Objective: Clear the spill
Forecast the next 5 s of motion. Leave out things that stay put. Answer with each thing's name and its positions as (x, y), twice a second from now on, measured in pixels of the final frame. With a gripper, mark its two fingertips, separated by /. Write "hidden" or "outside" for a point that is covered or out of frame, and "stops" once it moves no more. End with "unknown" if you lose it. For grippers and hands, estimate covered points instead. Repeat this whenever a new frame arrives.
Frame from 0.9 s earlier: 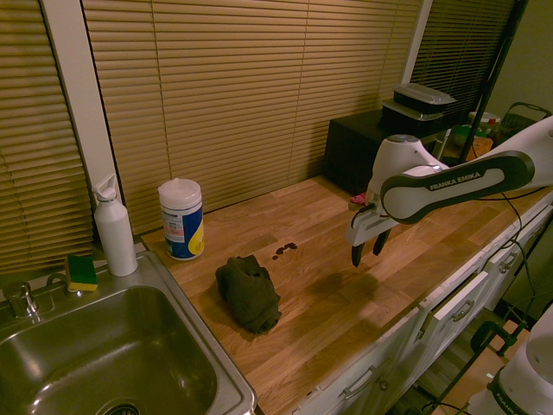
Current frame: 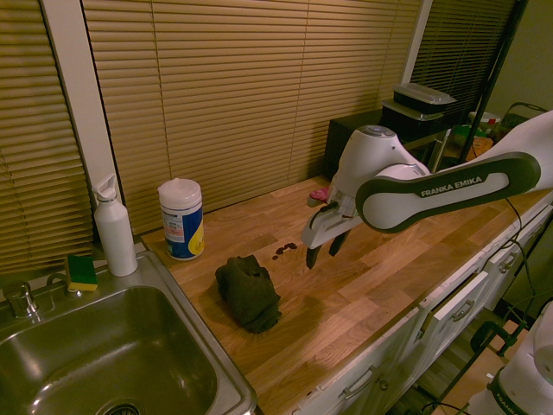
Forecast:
dark green cloth: (249, 294) (249, 294) (249, 294) (249, 294) (249, 294) (251, 293) (262, 283) (278, 266) (295, 249) (311, 236) (310, 239)
gripper: (334, 252)/(313, 263) (295, 255)/(270, 267) (260, 253)/(233, 266) (249, 262)/(222, 276) (252, 264)/(226, 278) (251, 266)/(234, 275) (255, 259)/(251, 261) (273, 243)/(271, 244) (295, 230)/(293, 231) (319, 219)/(317, 219) (312, 220)/(309, 220)

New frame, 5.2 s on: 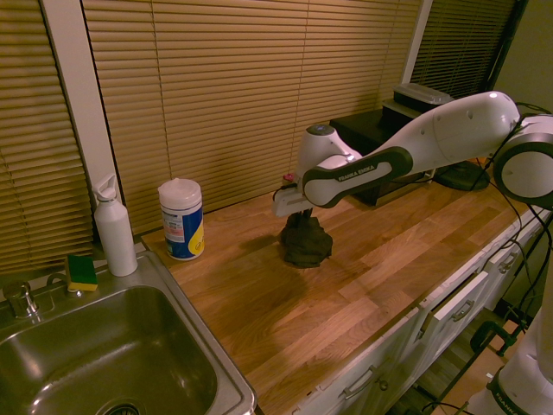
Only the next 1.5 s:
dark green cloth: (306, 242) (290, 257) (273, 278) (261, 292)
gripper: (299, 227)/(297, 228) (274, 250)/(272, 251) (257, 272)/(254, 273) (234, 287)/(231, 289)

